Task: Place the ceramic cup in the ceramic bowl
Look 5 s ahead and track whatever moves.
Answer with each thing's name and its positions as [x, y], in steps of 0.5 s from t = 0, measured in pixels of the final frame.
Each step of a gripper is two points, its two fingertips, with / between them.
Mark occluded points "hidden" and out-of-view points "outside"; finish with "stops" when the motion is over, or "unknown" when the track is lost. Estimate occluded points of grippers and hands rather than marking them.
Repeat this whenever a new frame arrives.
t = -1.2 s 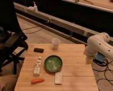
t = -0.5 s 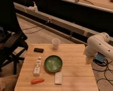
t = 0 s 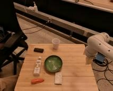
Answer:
robot's right gripper: [87, 65]/[84, 54] [87, 65]/[84, 54] [88, 64]/[85, 53] [81, 55]/[78, 45] [75, 53]/[72, 43] [71, 50]/[69, 40] [62, 51]/[59, 42] [59, 50]/[56, 41] [59, 48]/[56, 40] [57, 46]/[55, 38] [58, 47]/[56, 39]

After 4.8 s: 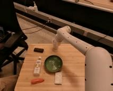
translucent white cup: [56, 44] [56, 44] [55, 42] [56, 40] [56, 37] [55, 39] [58, 48] [60, 56] [57, 57] [54, 59] [53, 60]
robot's right gripper: [57, 46]/[55, 39] [58, 48]/[56, 40] [57, 45]/[56, 42] [57, 43]/[57, 42] [58, 39]/[57, 38] [58, 42]/[58, 42] [61, 51]/[61, 51] [64, 58]/[63, 58] [63, 59]/[62, 58] [58, 61]/[57, 60] [59, 65]/[53, 59]

